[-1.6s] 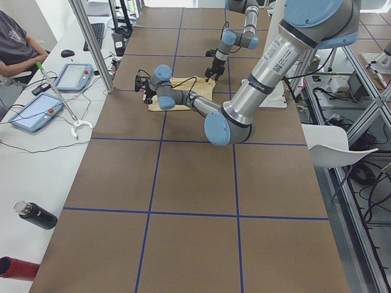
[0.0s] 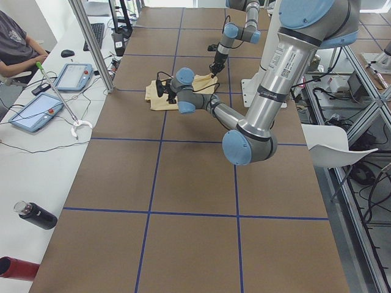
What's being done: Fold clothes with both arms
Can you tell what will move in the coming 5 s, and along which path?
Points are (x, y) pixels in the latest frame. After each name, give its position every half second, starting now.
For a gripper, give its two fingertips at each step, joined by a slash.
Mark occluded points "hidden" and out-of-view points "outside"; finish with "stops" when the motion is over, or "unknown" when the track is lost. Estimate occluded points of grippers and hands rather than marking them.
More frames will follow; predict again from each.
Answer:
yellow shirt: (183, 93) (184, 93) (185, 92) (185, 92) (185, 92) (187, 92) (190, 93) (192, 93) (188, 94) (185, 94) (183, 95)
robot's left gripper: (165, 101)/(164, 92) (202, 102)/(197, 91) (218, 104)/(212, 94) (220, 104)/(216, 98) (221, 105)/(216, 99) (220, 106)/(217, 101) (220, 100)/(220, 100) (232, 85)/(232, 85) (204, 82)/(204, 82) (176, 98)/(176, 97) (156, 111)/(154, 106)
robot's right gripper: (212, 79)/(212, 78) (216, 78)/(216, 78) (216, 78)/(217, 78) (216, 78)/(216, 78) (216, 78)/(216, 78) (216, 78)/(216, 78) (216, 78)/(217, 78) (221, 65)/(222, 65) (199, 66)/(200, 66) (179, 76)/(179, 76) (156, 75)/(161, 74)

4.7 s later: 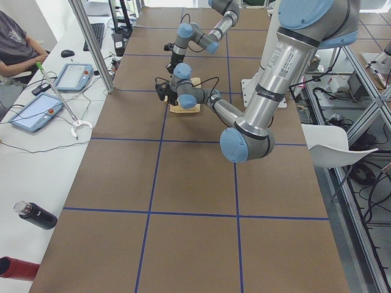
robot's left gripper: (168, 103)/(168, 103) (153, 113)/(150, 104) (145, 119)/(146, 105) (135, 148)/(145, 133) (133, 185)/(146, 168) (146, 189)/(157, 170) (153, 186)/(163, 166) (154, 183)/(163, 164) (154, 176)/(164, 157) stops
robot's right gripper: (171, 79)/(172, 79) (151, 71)/(158, 68) (149, 51)/(157, 47) (159, 23)/(160, 18) (173, 5)/outside (186, 5)/outside stops

